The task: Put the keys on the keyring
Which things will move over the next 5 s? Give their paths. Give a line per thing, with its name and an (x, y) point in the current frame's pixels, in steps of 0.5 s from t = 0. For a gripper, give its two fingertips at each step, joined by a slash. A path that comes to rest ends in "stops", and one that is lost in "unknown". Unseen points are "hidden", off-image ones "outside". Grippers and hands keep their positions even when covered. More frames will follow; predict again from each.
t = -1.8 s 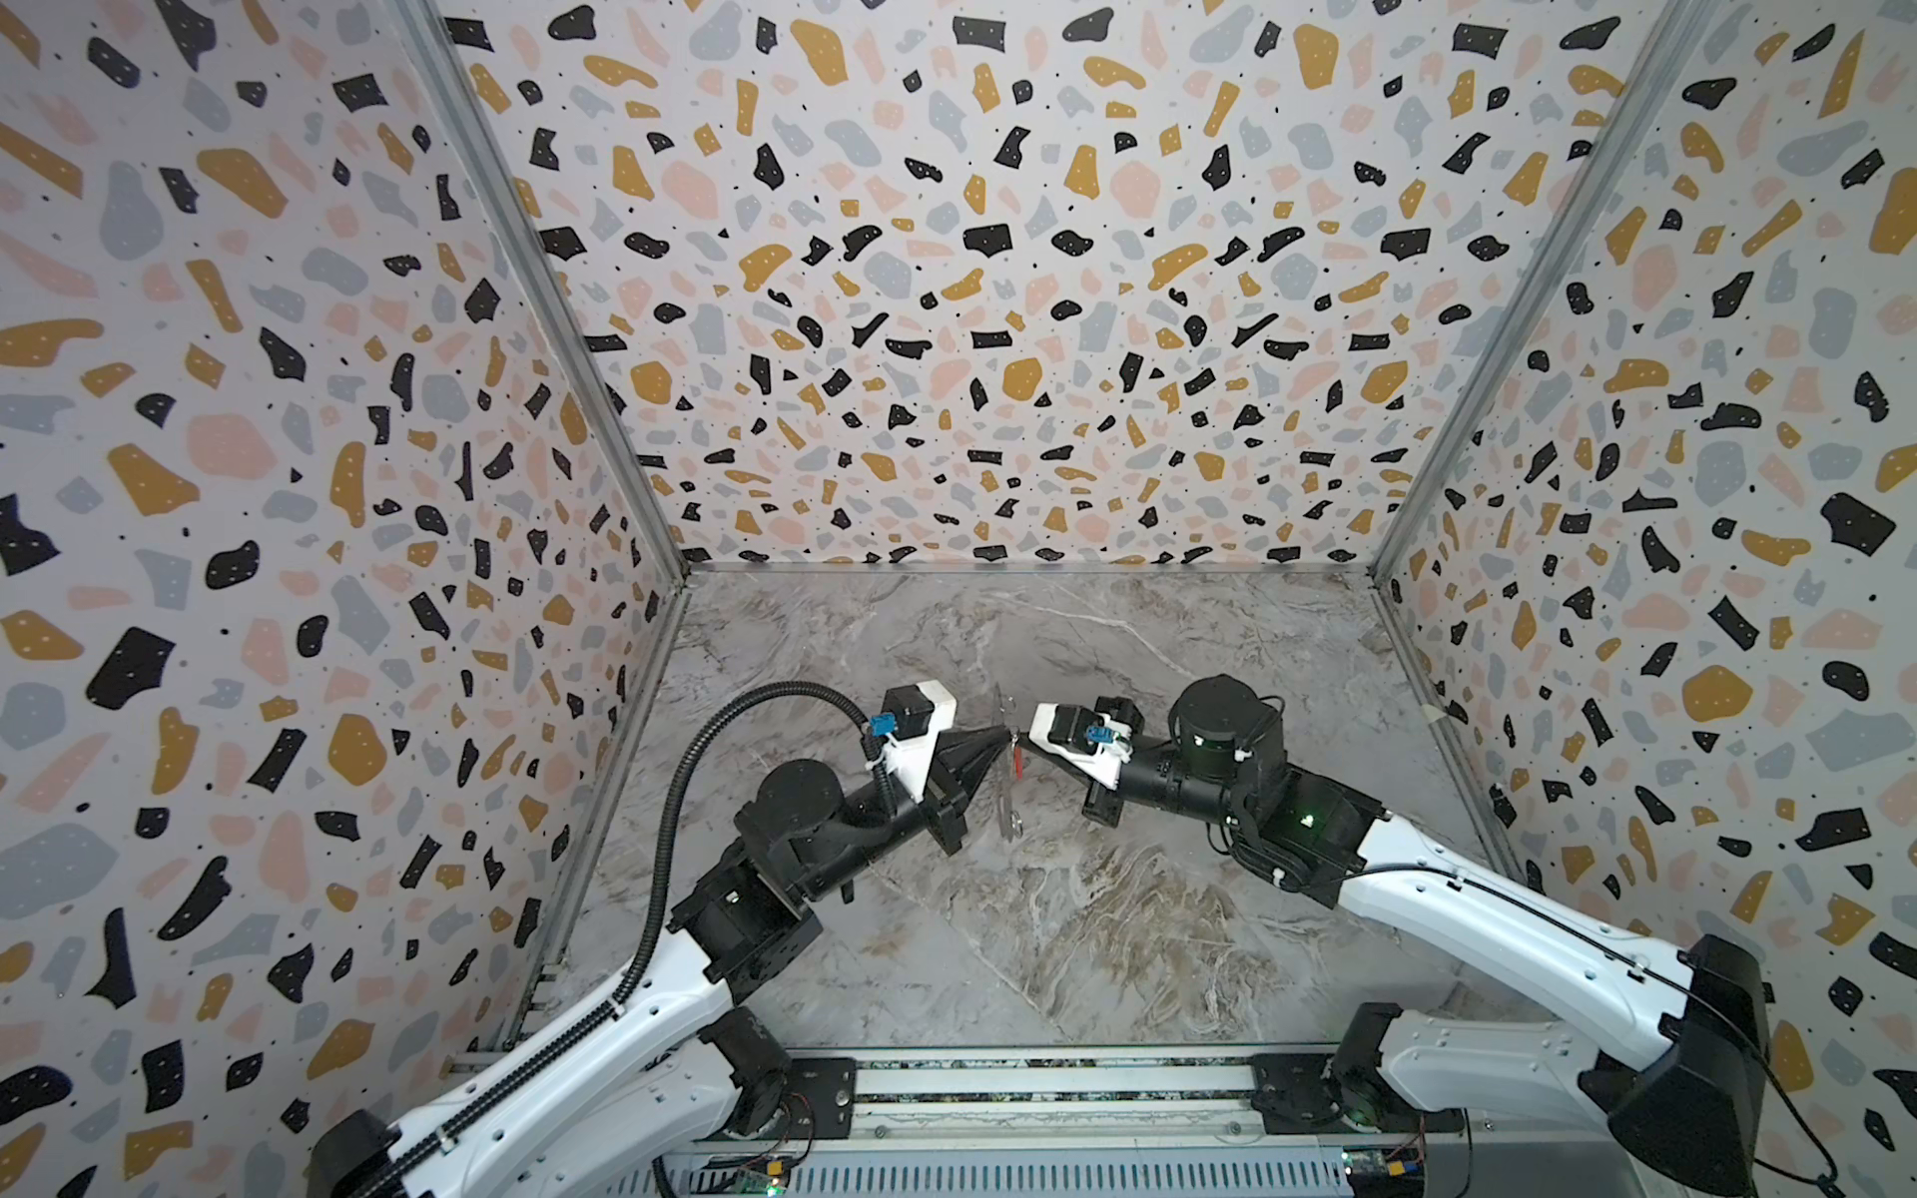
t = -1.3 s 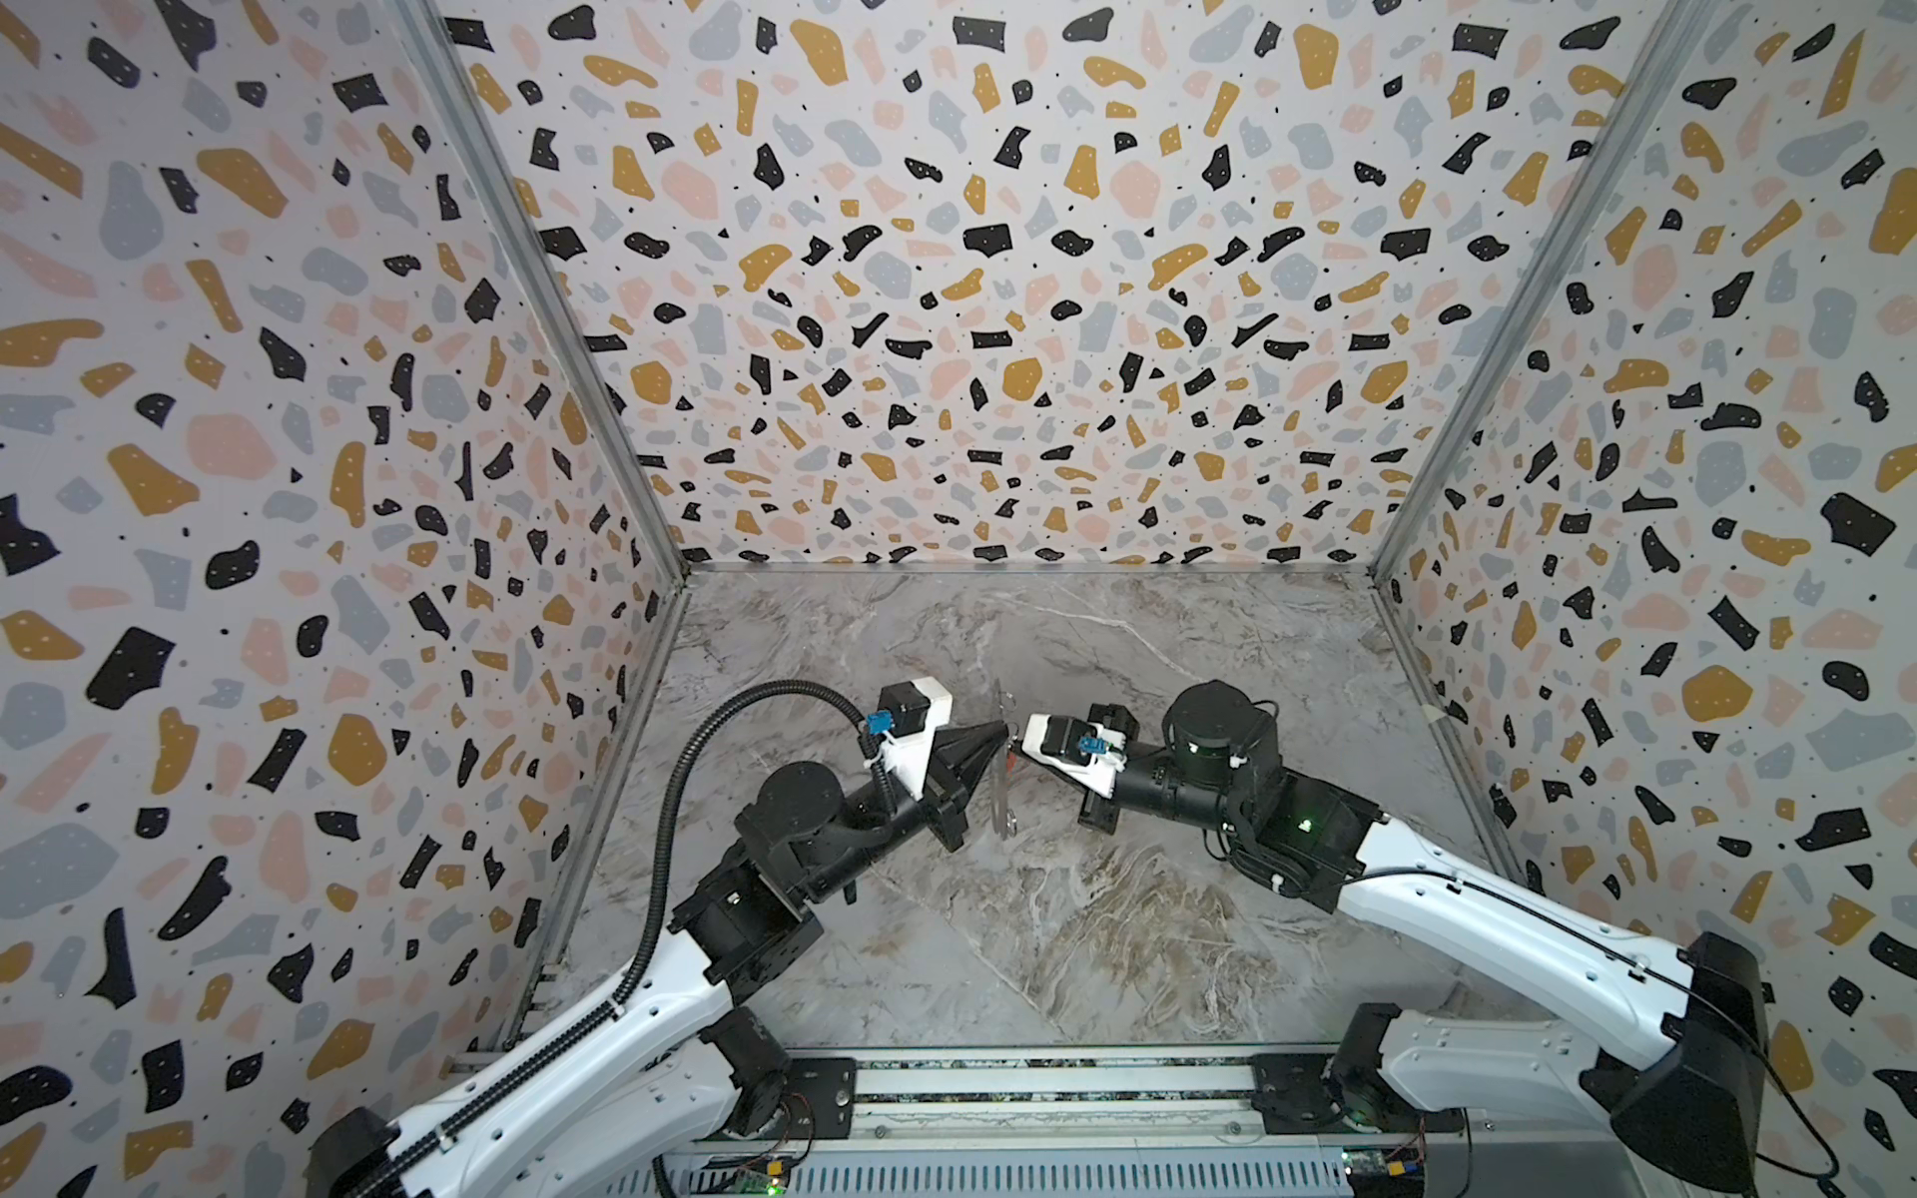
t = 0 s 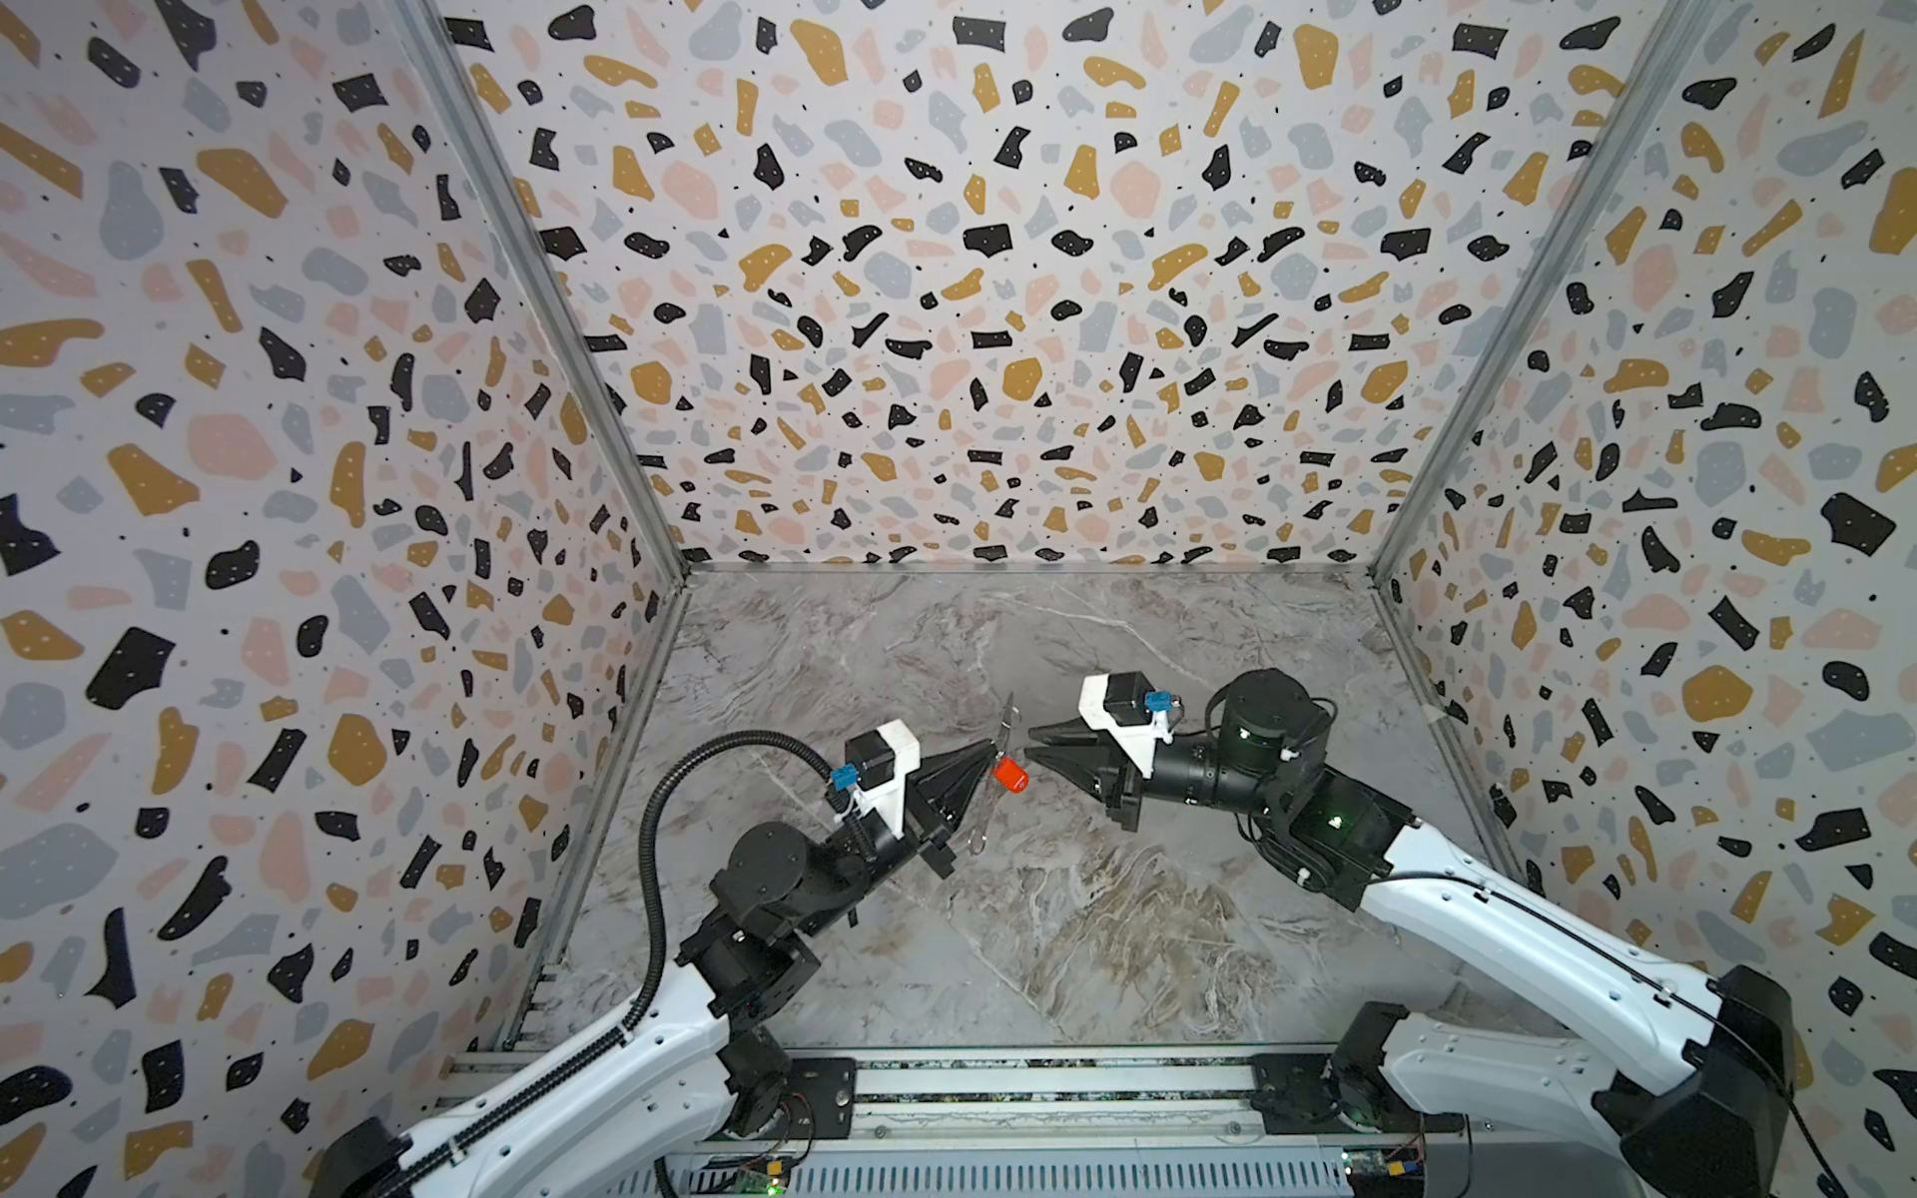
metal keyring plate: (995, 767) (997, 773) (1000, 779) (1000, 782) (1004, 780) (1020, 758) (1034, 746) (1037, 771) stops
red-headed key: (1009, 773) (1006, 773) (1015, 788) (1018, 788) (1021, 783) (1033, 757) (1043, 742) (1045, 762) (1045, 767) hidden hidden
robot's left gripper: (992, 746)/(992, 747) (994, 749)/(994, 750) (1006, 760)/(1007, 760) (1009, 762)/(1010, 762) (987, 741)/(1001, 760) (985, 727)/(998, 742) (999, 716)/(1014, 741) (1023, 737)/(1036, 771) (1034, 748)/(1040, 765) (1034, 757)/(1034, 757) (1036, 747)/(1036, 747)
robot's right gripper: (1027, 750)/(1030, 736) (1016, 773)/(1018, 758) (1016, 773)/(1017, 759) (1017, 767)/(1017, 767) (1020, 771)/(1020, 771) (1025, 710)/(1025, 710) (1045, 730)/(1045, 729) (1043, 753)/(1043, 752) (1040, 756)/(1040, 755) (1039, 756)/(1039, 756) (1057, 788)/(1061, 761)

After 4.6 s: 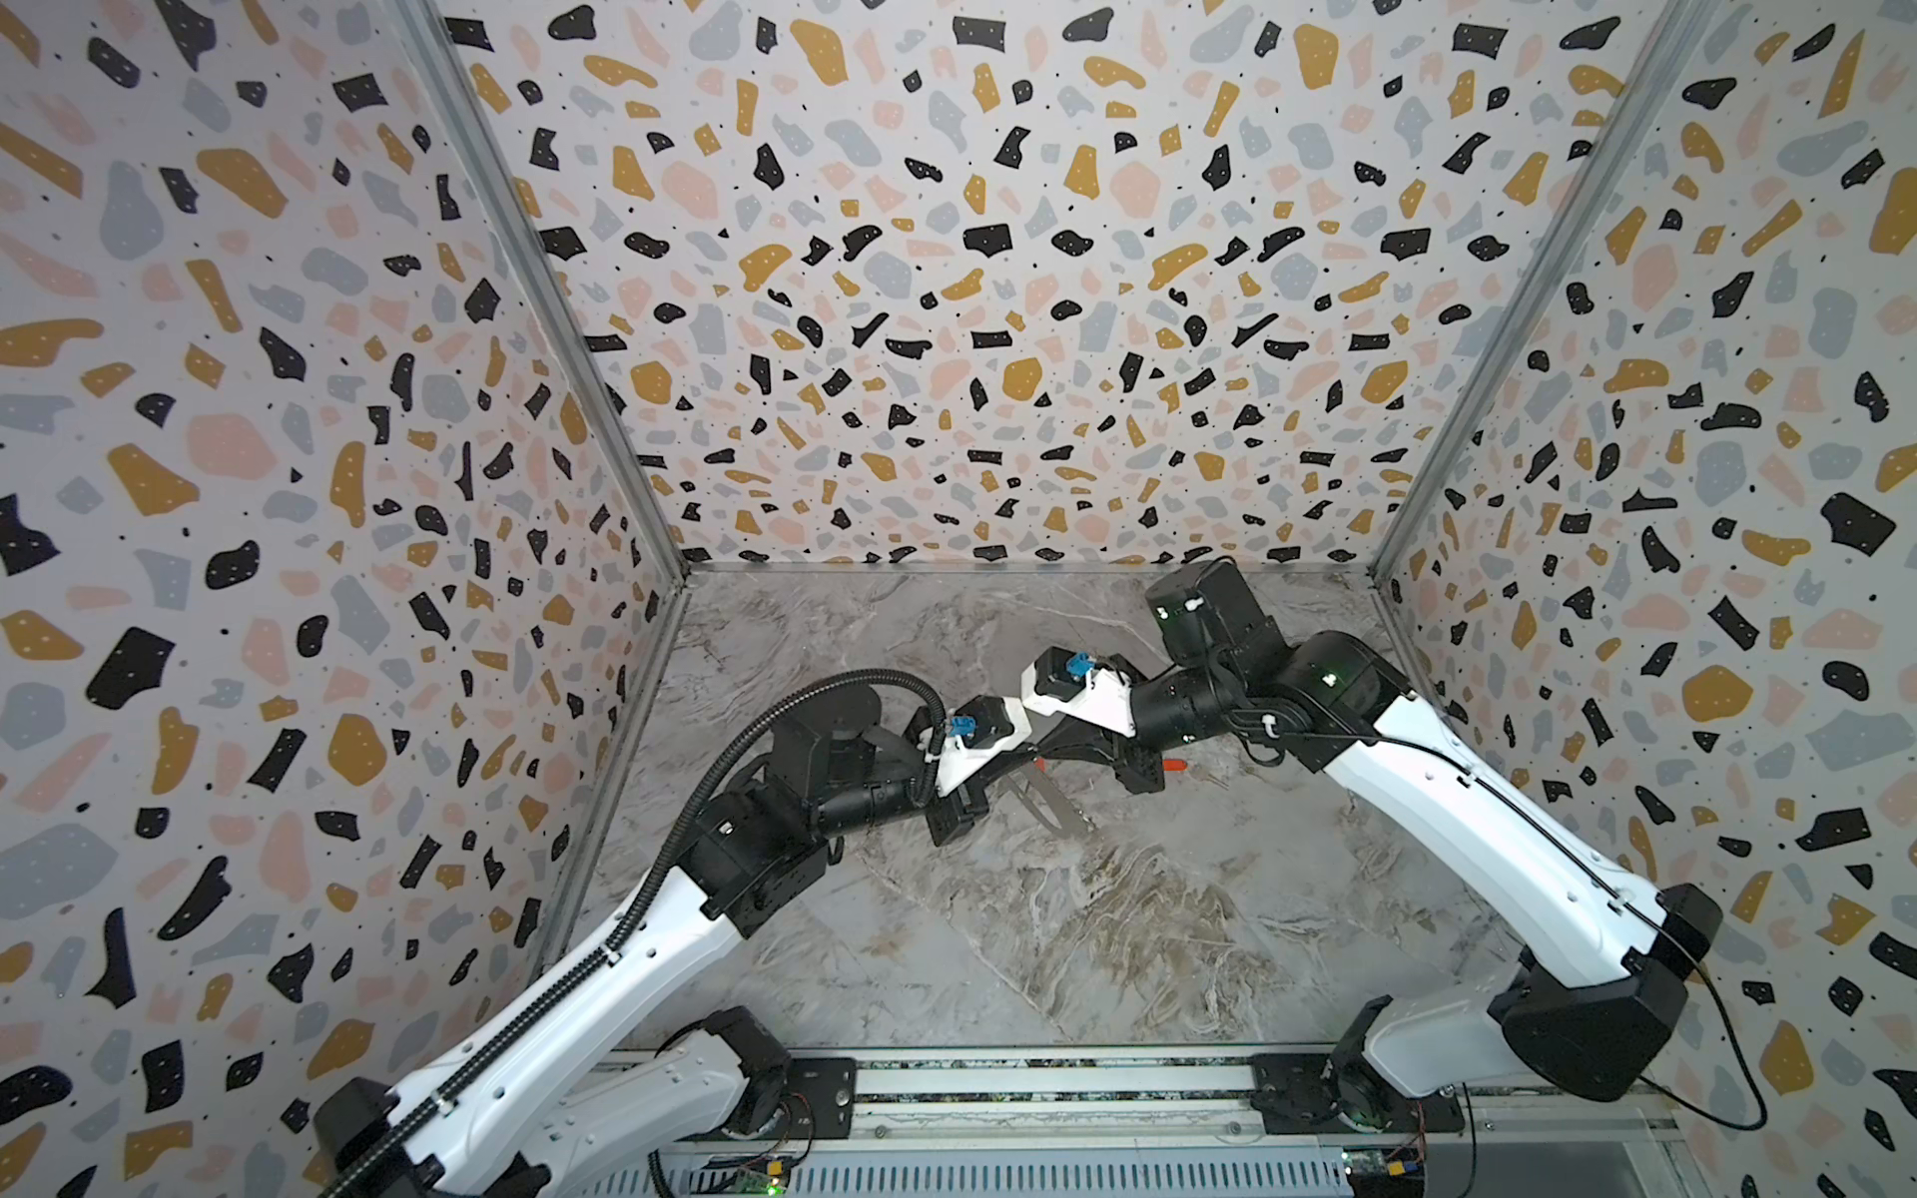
robot's right gripper: (1039, 756)/(1039, 755) (1056, 791)/(1062, 762) (1031, 773)/(1033, 761) (1031, 804)/(1037, 768) (1055, 780)/(1066, 742) (1058, 771)/(1064, 749) (1044, 781)/(1047, 765) (1041, 780)/(1043, 765) (1043, 770)/(1043, 769) stops

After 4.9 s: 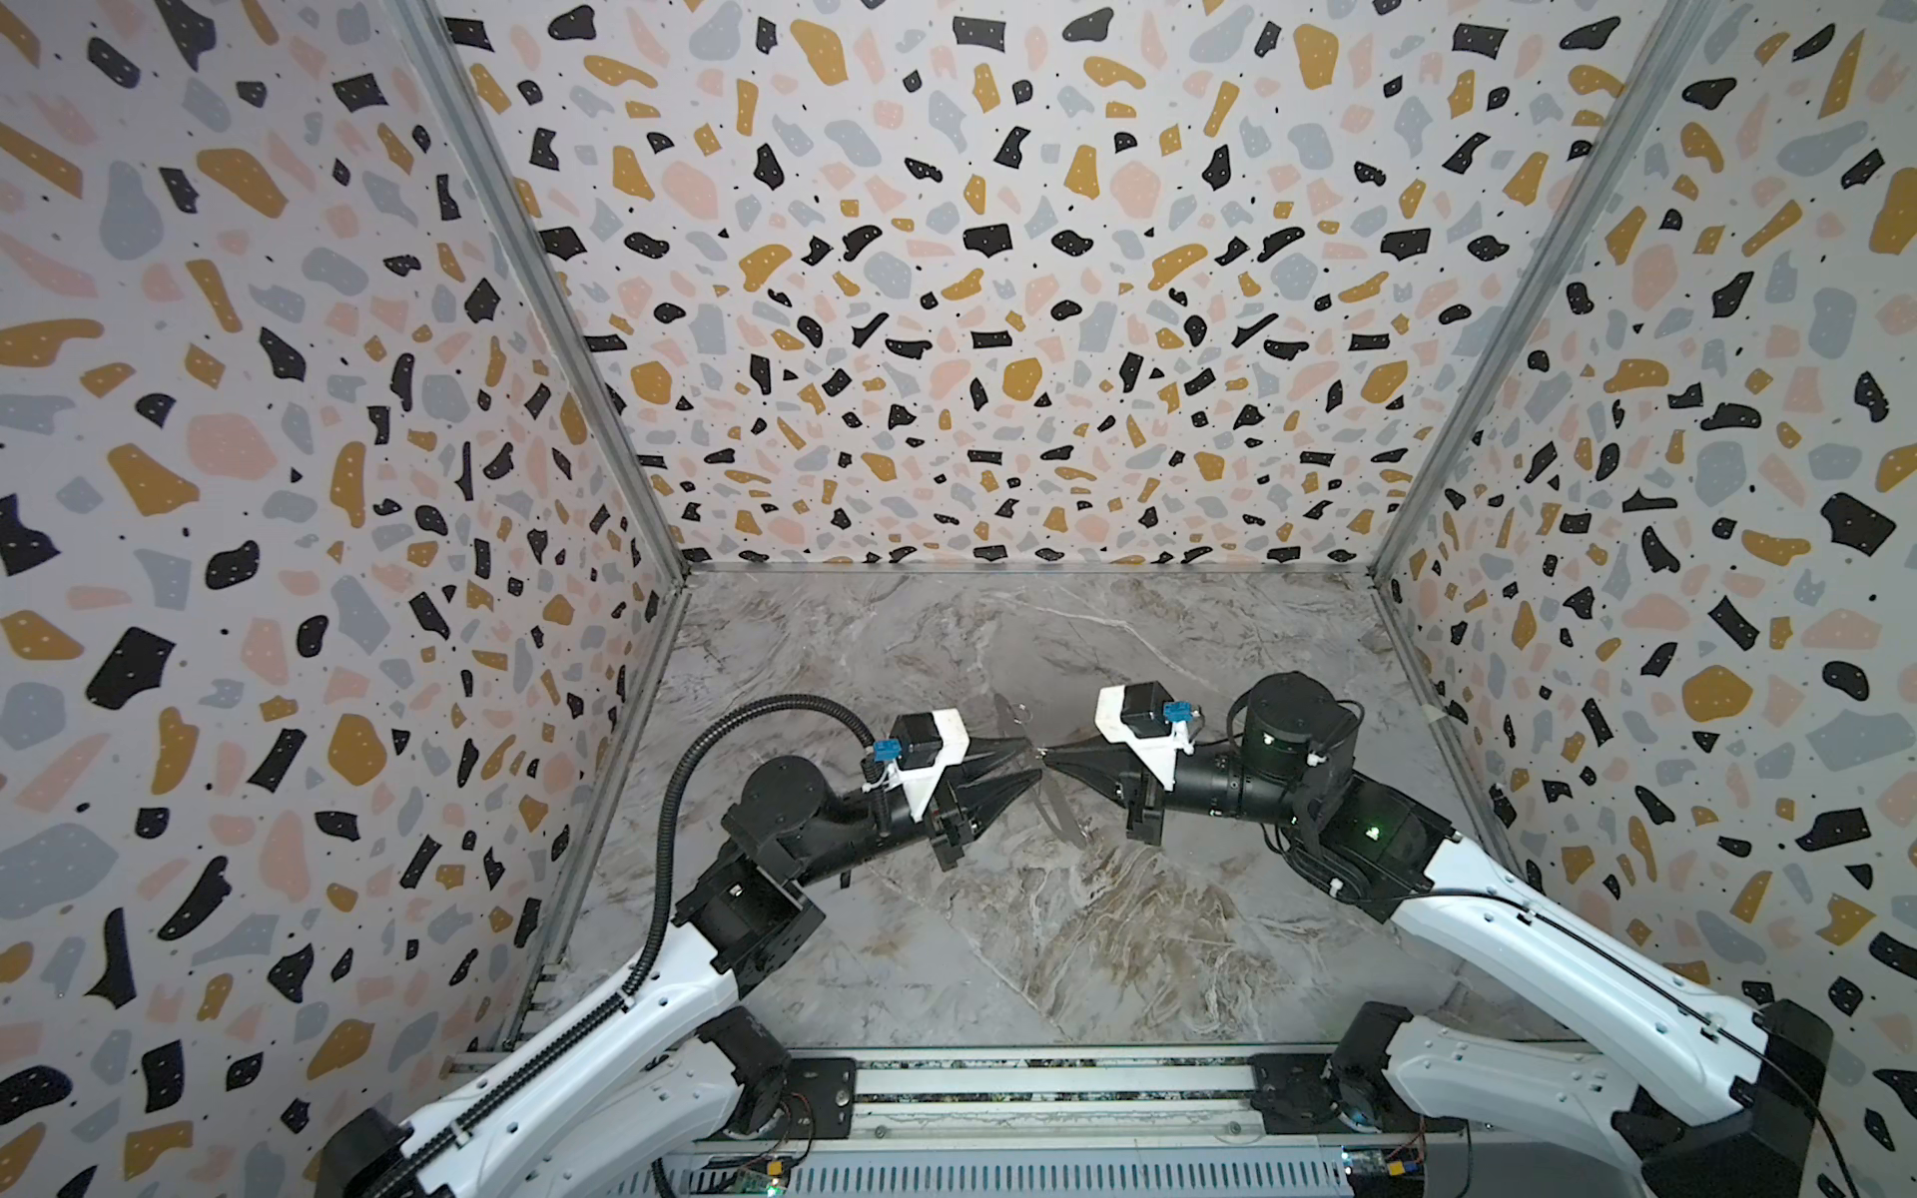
metal keyring plate: (1045, 779) (1048, 779) (1048, 770) (1028, 730) (1019, 717) (1012, 711) (1008, 704) (1012, 691) (1003, 704) stops
robot's left gripper: (1026, 746)/(1038, 771) (1003, 742)/(1017, 766) (1002, 744)/(1017, 767) (1002, 763)/(1015, 785) (1026, 803)/(1033, 822) (1000, 774)/(1020, 799) (985, 755)/(1007, 779) (959, 736)/(985, 755) (957, 725)/(982, 743) (972, 738)/(974, 740) (980, 732)/(980, 733)
robot's right gripper: (1044, 759)/(1044, 759) (1051, 760)/(1051, 759) (1055, 745)/(1055, 745) (1039, 709)/(1039, 709) (1014, 687)/(1014, 687) (1009, 677)/(1009, 677) (1010, 677)/(1010, 677) (1021, 676)/(1021, 676) (1016, 697)/(1016, 697) (1027, 708)/(1027, 708) (1033, 716)/(1048, 700)

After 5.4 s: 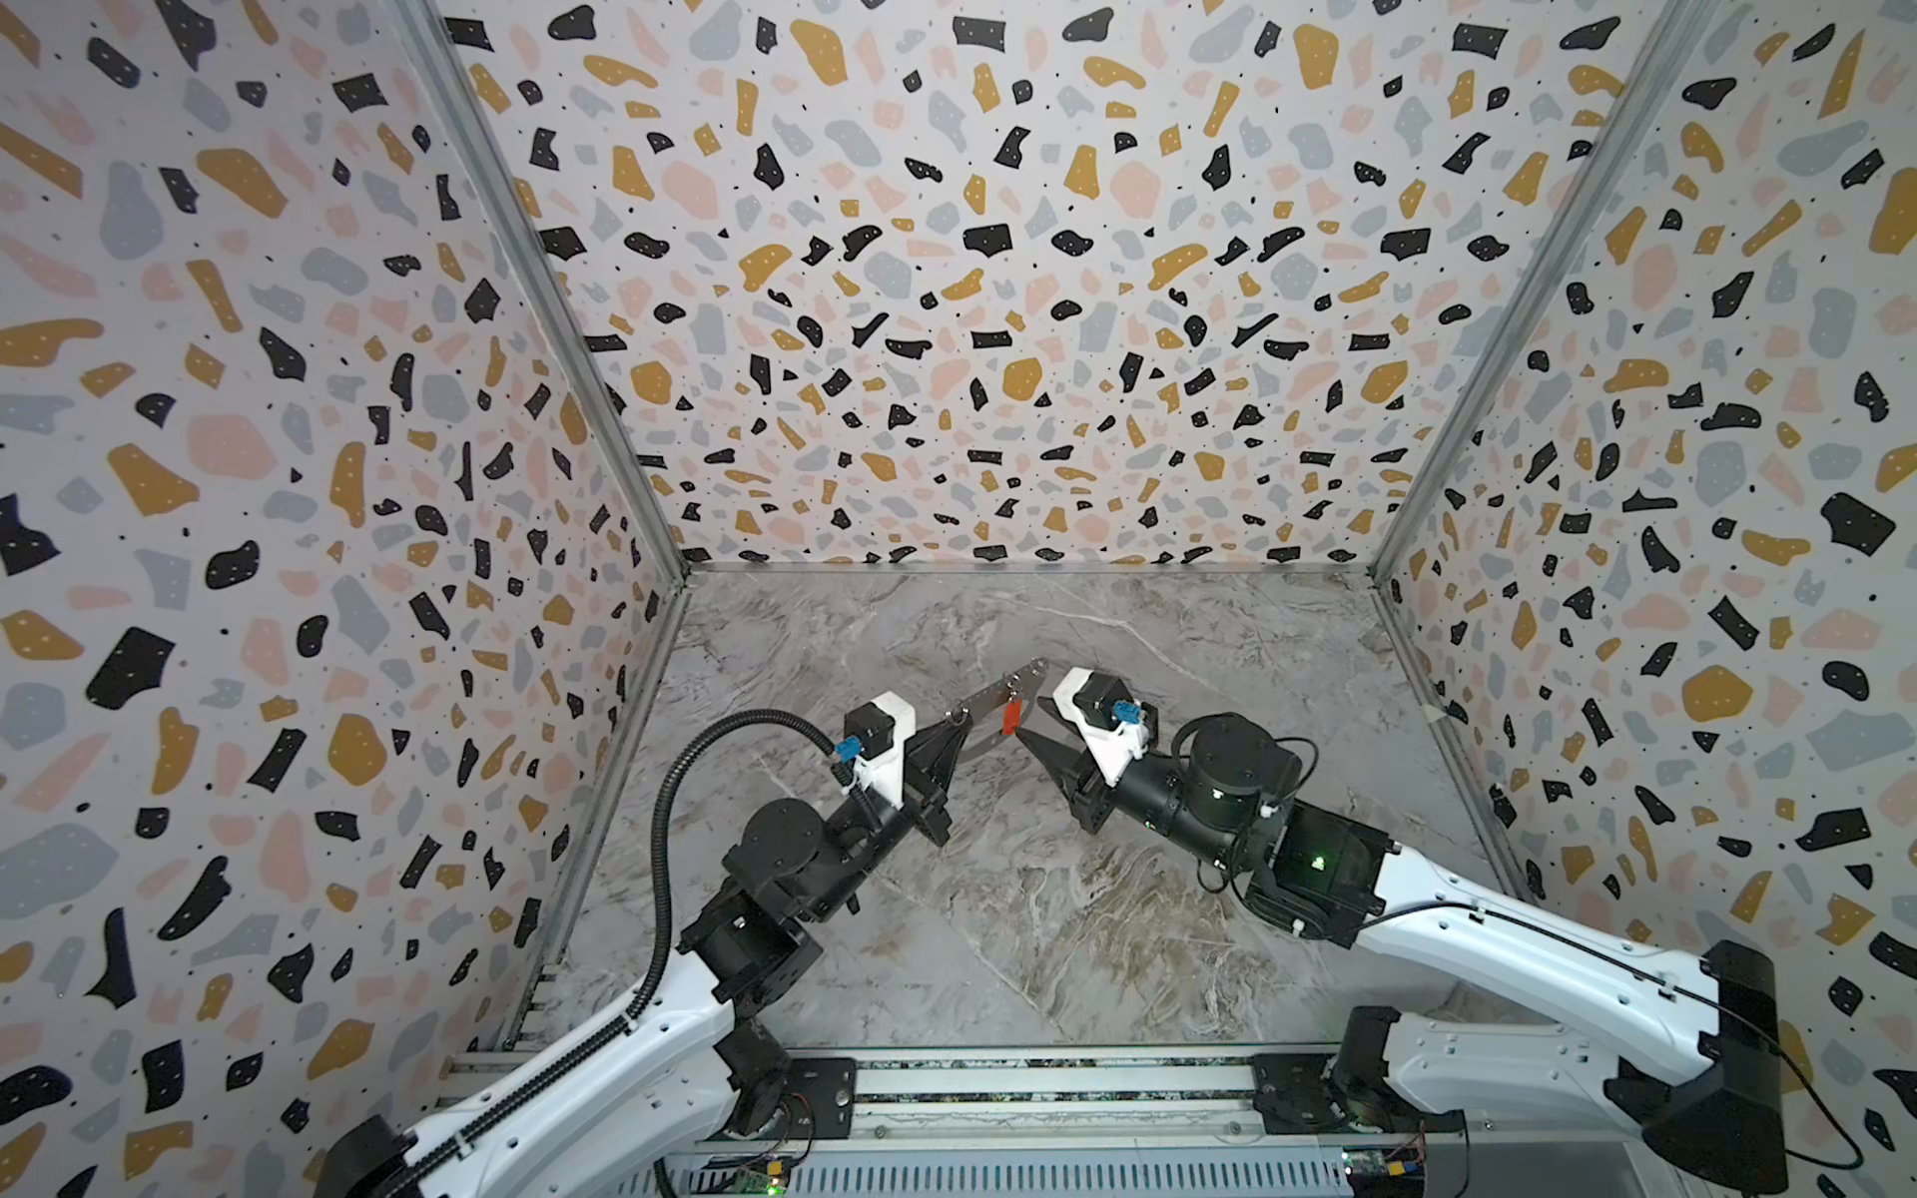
metal keyring plate: (991, 704) (964, 743) (958, 755) (964, 755) (967, 755) (966, 757) (961, 761) (958, 761) (962, 764) stops
red-headed key: (1012, 710) hidden hidden hidden (997, 752) (994, 760) (986, 767) (986, 767) (991, 773) stops
robot's right gripper: (1017, 730)/(1037, 705) (945, 731)/(965, 703) (945, 716)/(960, 698) (961, 704)/(961, 704) (979, 691)/(979, 691) (980, 698)/(980, 698) (976, 702)/(980, 698) (965, 714)/(973, 701) (972, 720)/(982, 695) (970, 730)/(976, 708) (974, 719)/(974, 719)

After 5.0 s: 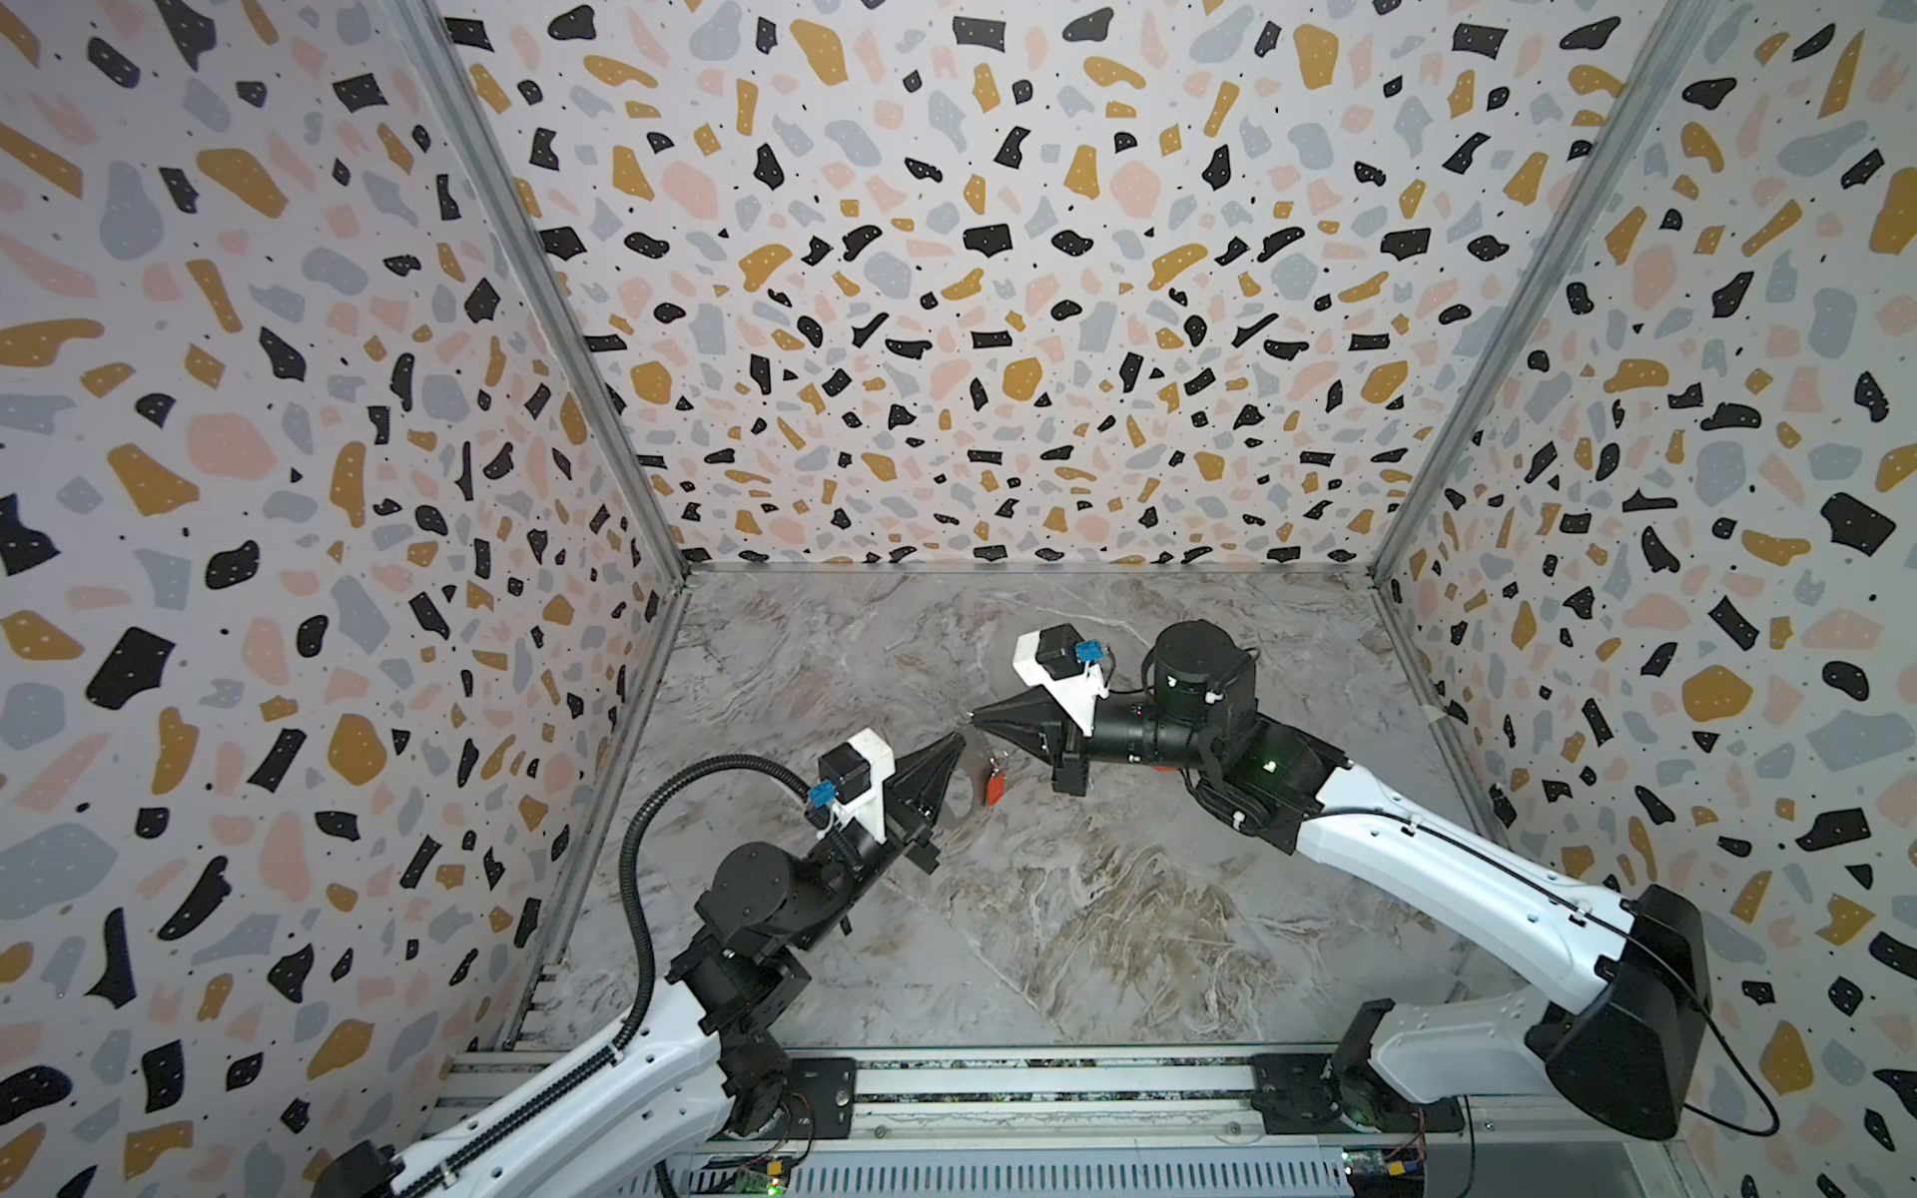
metal keyring plate: (968, 776) (968, 773) (963, 768) (969, 774) (970, 777) (970, 778) (970, 779) (986, 771) (1009, 761) (997, 806) (991, 803)
robot's left gripper: (962, 740)/(962, 741) (962, 741)/(963, 742) (951, 735)/(951, 735) (956, 738)/(956, 738) (966, 745)/(967, 746) (964, 745)/(964, 745) (963, 743)/(963, 743) (949, 733)/(970, 753) (903, 733)/(928, 755) (963, 724)/(983, 745) (991, 738)/(1007, 760)
robot's right gripper: (974, 719)/(974, 719) (991, 720)/(991, 720) (1005, 716)/(1009, 707) (988, 734)/(1001, 699) (976, 736)/(980, 720) (979, 727)/(979, 727) (981, 722)/(981, 722) (989, 716)/(989, 716) (1013, 714)/(1013, 713) (1022, 752)/(1021, 752) (1018, 736)/(1018, 736)

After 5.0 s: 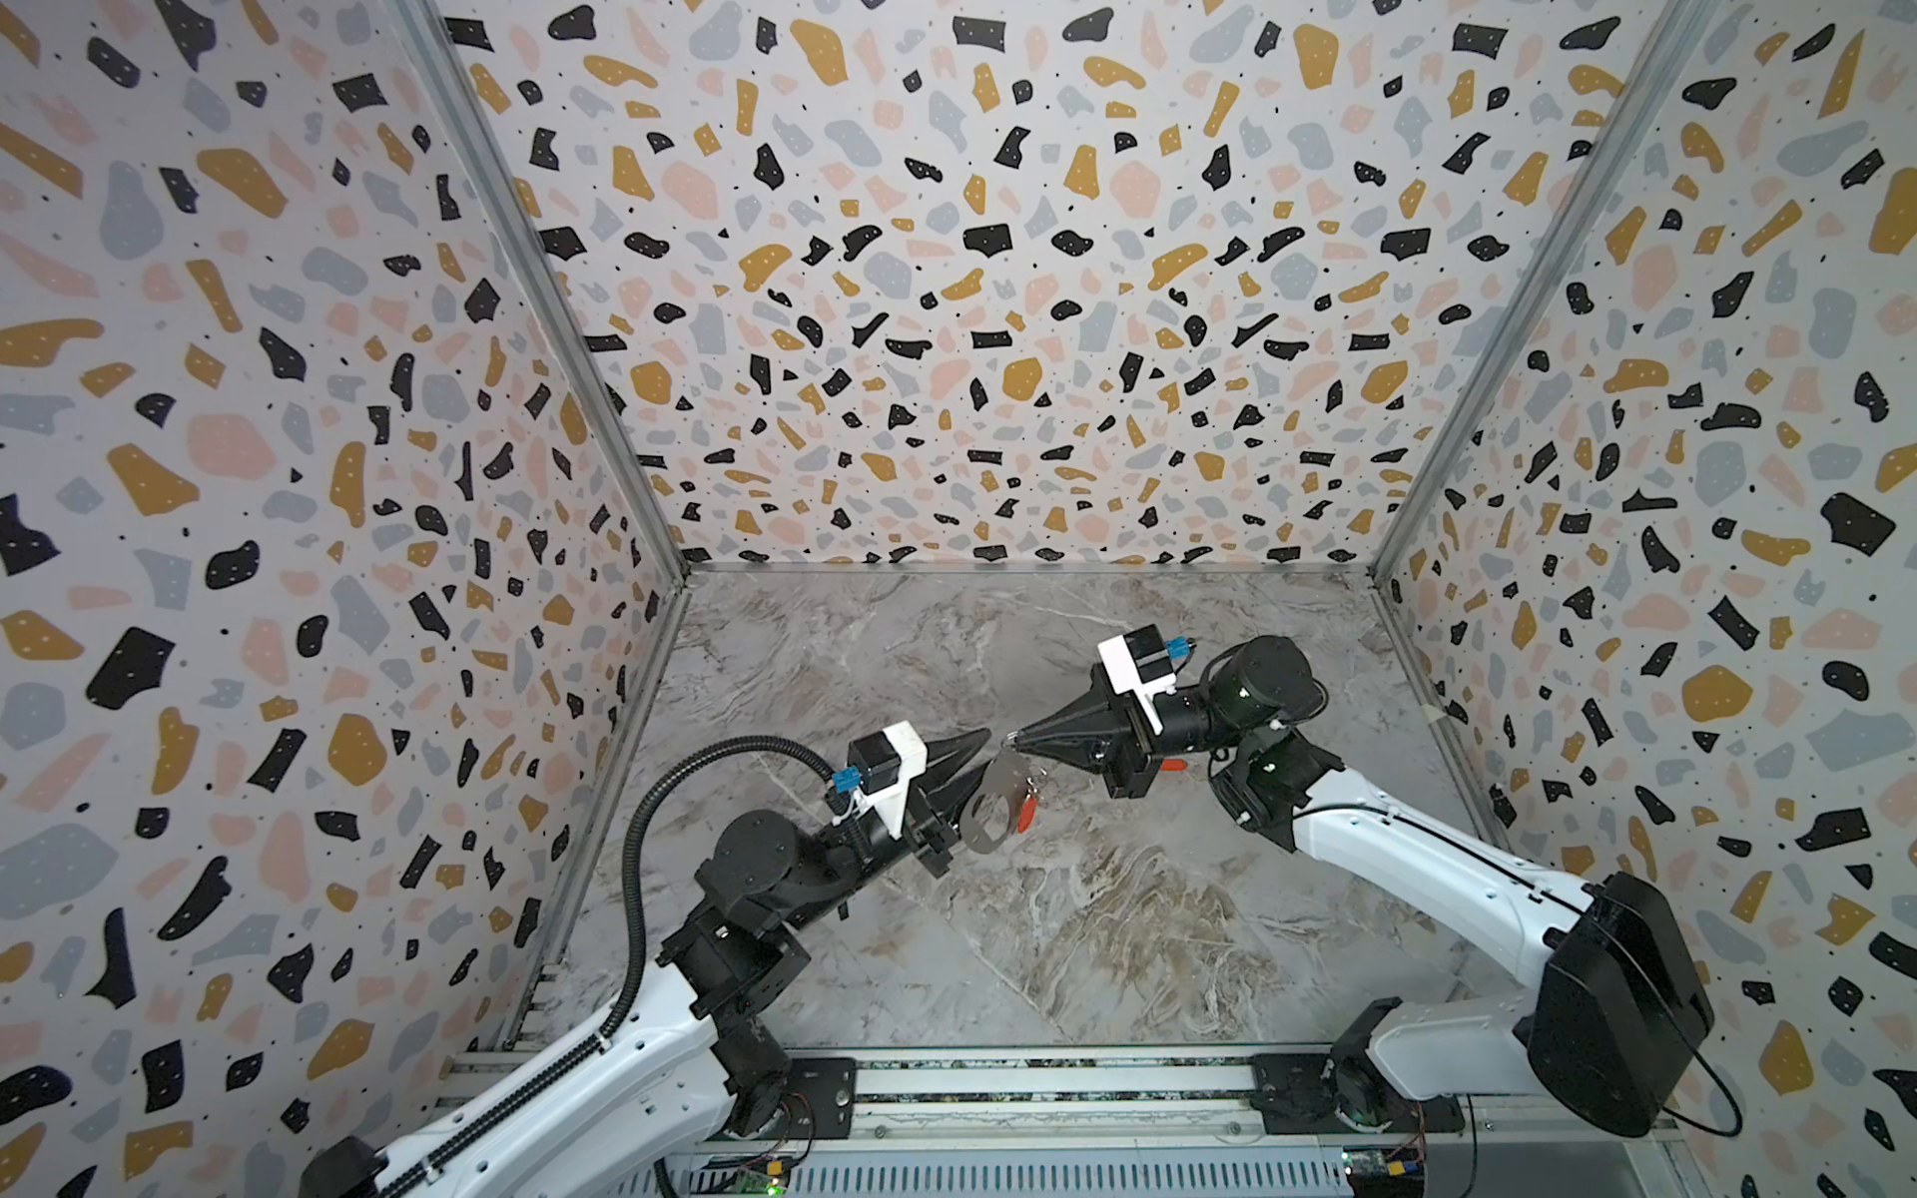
robot's left gripper: (991, 738)/(1007, 760) (984, 745)/(1001, 768) (977, 752)/(993, 774) (975, 759)/(990, 785) (941, 748)/(959, 772) (960, 752)/(976, 773) (992, 759)/(1006, 780) (989, 755)/(1002, 775) (980, 755)/(995, 778) stops
robot's right gripper: (1018, 736)/(1018, 736) (1005, 753)/(1005, 752) (1002, 754)/(1002, 753) (986, 756)/(986, 756) (988, 763)/(988, 762) (1007, 766)/(1007, 765) (1012, 765)/(1012, 764) (1005, 760)/(1005, 760) (994, 748)/(994, 748) stops

